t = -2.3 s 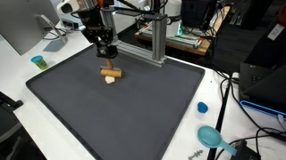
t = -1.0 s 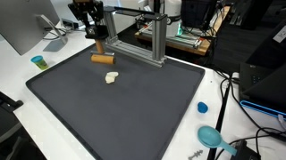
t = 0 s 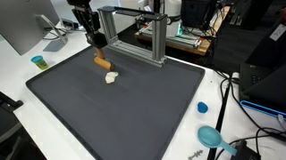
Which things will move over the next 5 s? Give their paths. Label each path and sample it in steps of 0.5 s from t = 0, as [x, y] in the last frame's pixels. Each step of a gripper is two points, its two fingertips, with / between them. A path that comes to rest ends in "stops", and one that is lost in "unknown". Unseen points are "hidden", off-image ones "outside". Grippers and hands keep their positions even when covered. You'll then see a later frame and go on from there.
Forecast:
wooden dough roller: [101, 57] [102, 58] [109, 57] [106, 58] [106, 60] [107, 68] [107, 67] [107, 66] [107, 65] [108, 67] [111, 69]
gripper: [91, 36]/[97, 39] [94, 37]/[99, 40] [100, 36]/[102, 40] [98, 36]/[95, 41] [100, 39]/[96, 44] [100, 47]/[96, 52] [103, 52]/[100, 57] [110, 53]/[108, 59] [100, 45]/[97, 50] [101, 46]/[99, 51] [103, 49]/[100, 54]

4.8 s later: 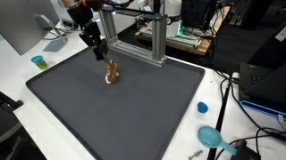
wooden dough roller: [109, 68] [111, 70] [109, 70] [108, 70] [107, 70] [105, 70] [102, 70] [102, 70] [100, 70] [94, 70] [87, 68]
gripper: [102, 47]/[99, 52] [102, 52]/[100, 57] [98, 51]/[95, 57] [96, 52]/[93, 58] [95, 53]/[91, 58] [91, 52]/[87, 58] [89, 52]/[85, 58] [89, 53]/[85, 58] [88, 52]/[83, 58] [85, 52]/[79, 58] [78, 51]/[72, 56]

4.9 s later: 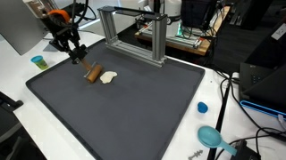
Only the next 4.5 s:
wooden dough roller: [90, 69] [73, 57] [79, 36] [96, 28] [111, 24] [125, 20] [138, 17] [138, 23] [140, 26] [143, 28]
gripper: [80, 51]/[74, 57] [66, 35]/[61, 38] [73, 9]/[72, 10] [90, 0]/outside outside outside outside outside outside/[143, 0] [138, 2]/[148, 2]

